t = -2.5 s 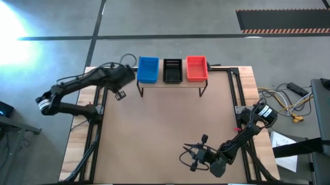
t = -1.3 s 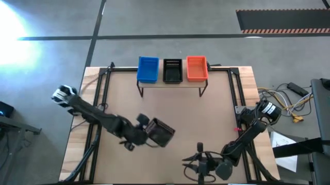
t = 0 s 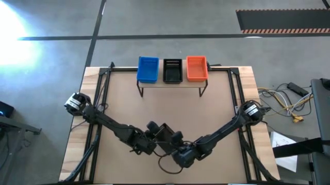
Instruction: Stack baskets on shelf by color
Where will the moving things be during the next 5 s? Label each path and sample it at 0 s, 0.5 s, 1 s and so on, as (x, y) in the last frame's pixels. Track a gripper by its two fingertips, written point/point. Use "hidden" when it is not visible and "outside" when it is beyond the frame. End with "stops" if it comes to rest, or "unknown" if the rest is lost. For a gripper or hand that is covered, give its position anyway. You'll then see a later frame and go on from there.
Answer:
black plastic basket: (166, 138) (170, 137) (174, 131) (168, 101) (174, 63) (173, 69) stops
robot's left gripper: (155, 139)/(155, 139) (155, 135)/(154, 137) (148, 125)/(148, 128) (151, 129)/(151, 132) (153, 132)/(153, 135) (154, 133)/(153, 135) (154, 133)/(153, 135) (154, 133)/(153, 135) (156, 124)/(156, 127) (156, 111)/(156, 111) (139, 98)/(139, 98)
robot's right gripper: (173, 149)/(172, 147) (175, 148)/(175, 148) (176, 149)/(176, 149) (164, 111)/(164, 111) (171, 76)/(171, 76) (172, 78)/(173, 76) (177, 80)/(178, 75) (193, 112)/(193, 111) (203, 122)/(203, 122) (209, 122)/(209, 122) (210, 122)/(210, 122)

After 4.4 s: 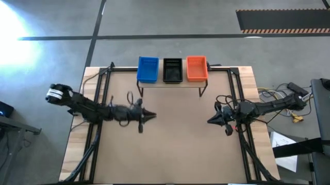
robot's left gripper: (157, 115)/(157, 117) (142, 97)/(142, 97) (134, 97)/(134, 97) (130, 102)/(130, 102) (130, 99)/(130, 99) (132, 101)/(132, 101) stops

